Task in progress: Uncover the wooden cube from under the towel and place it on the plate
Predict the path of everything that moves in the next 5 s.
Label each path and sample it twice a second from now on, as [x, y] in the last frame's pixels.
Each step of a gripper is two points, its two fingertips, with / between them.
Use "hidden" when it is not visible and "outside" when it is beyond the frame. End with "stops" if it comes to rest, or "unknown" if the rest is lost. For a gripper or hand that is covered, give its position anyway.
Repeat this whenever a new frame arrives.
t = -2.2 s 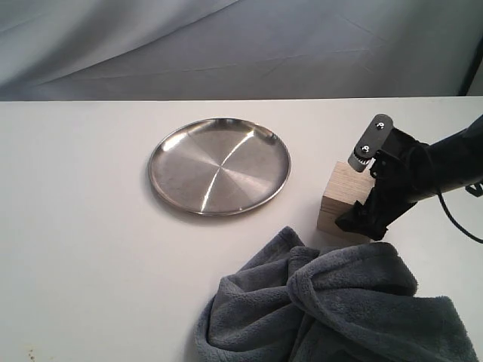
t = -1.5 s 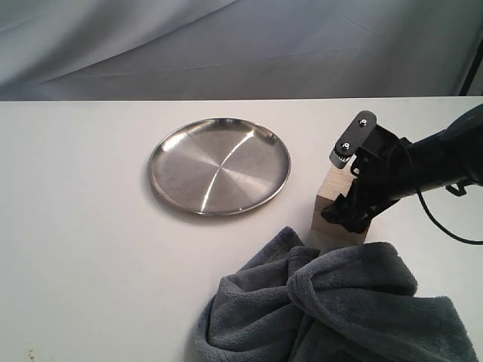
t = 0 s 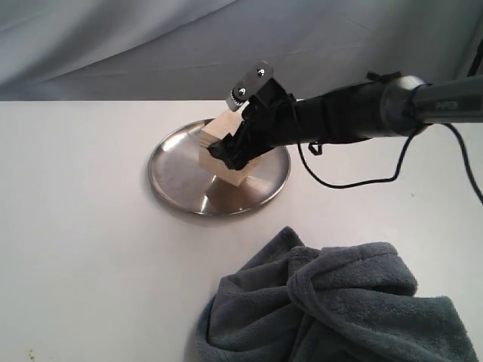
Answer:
robot's right gripper: [213, 150]/[242, 120] [206, 145]/[237, 119] [204, 148]/[234, 121] [205, 152]/[234, 123] [198, 155]/[233, 120] [179, 97]/[224, 66] [240, 57]/[289, 16] [364, 60]/[404, 22] [480, 40]/[480, 40] outside outside

